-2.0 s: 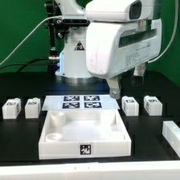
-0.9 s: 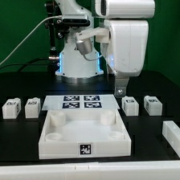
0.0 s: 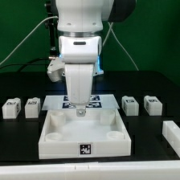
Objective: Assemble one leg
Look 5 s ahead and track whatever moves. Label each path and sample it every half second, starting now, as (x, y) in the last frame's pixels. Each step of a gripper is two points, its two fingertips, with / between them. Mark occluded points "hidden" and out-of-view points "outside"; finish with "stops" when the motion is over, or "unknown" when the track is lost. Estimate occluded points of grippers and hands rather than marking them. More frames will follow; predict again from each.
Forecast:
white square tabletop: (85, 134) (85, 134) (85, 134) (80, 135) (80, 135) (101, 139) (129, 143) (135, 145) stops
gripper: (81, 114)/(82, 102) (82, 119)/(83, 106) (81, 124)/(82, 114) (81, 120)/(82, 119) (81, 120)/(81, 119) (90, 121)/(90, 120) (120, 128)/(120, 127) (125, 130)/(125, 129) (125, 133)/(123, 127) (126, 137)/(122, 124) (125, 136)/(122, 122)

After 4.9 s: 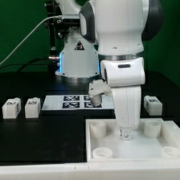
gripper: (126, 137)/(122, 123) (135, 118)/(140, 107) (142, 113)/(162, 104) (149, 110)/(175, 104) (149, 105)/(175, 100) (151, 100)/(177, 97) (149, 103)/(175, 100) (144, 105)/(168, 103) (148, 105)/(164, 103) (151, 105)/(161, 104) (151, 105)/(162, 104)

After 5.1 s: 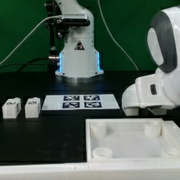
white table leg with tags: (156, 105) (160, 83) (156, 70) (153, 73) (162, 76) (173, 92) (174, 108) (175, 120) (174, 122) (174, 125) (174, 130)
gripper: (151, 104)/(162, 103) (154, 84)/(166, 82) (144, 66)/(159, 64) (144, 69)/(158, 67) (152, 71)/(168, 69) (163, 87)/(178, 84) (164, 103)/outside (165, 116)/outside (164, 117)/outside (165, 120)/outside (163, 126)/(178, 123)

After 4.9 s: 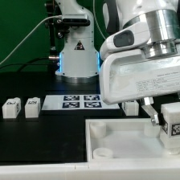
gripper: (163, 125)/(178, 122) (165, 128)/outside (166, 126)/outside (155, 127)/outside (155, 127)/outside (158, 120)/outside (158, 117)/outside (155, 124)/outside (157, 125)/outside (164, 122)/outside (165, 121)/outside

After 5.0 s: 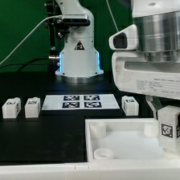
white table leg with tags: (172, 132) (173, 133) (174, 133) (174, 133) (174, 133) (174, 133) (174, 133) (173, 134) (176, 134) (175, 134) (174, 134)
gripper: (165, 121)/outside (170, 120)/(178, 126) (173, 121)/outside (162, 119)/outside (154, 123)/outside (165, 124)/outside (166, 124)/outside (168, 123)/(176, 130) (166, 122)/outside (158, 126)/outside (158, 127)/outside

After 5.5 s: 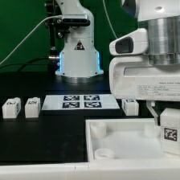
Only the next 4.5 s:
gripper: (165, 126)/outside (171, 125)/outside (173, 124)/outside (162, 123)/outside (152, 127)/outside (156, 129)/outside (165, 127)/outside (169, 126)/(177, 133) (168, 123)/(178, 136) (162, 124)/outside

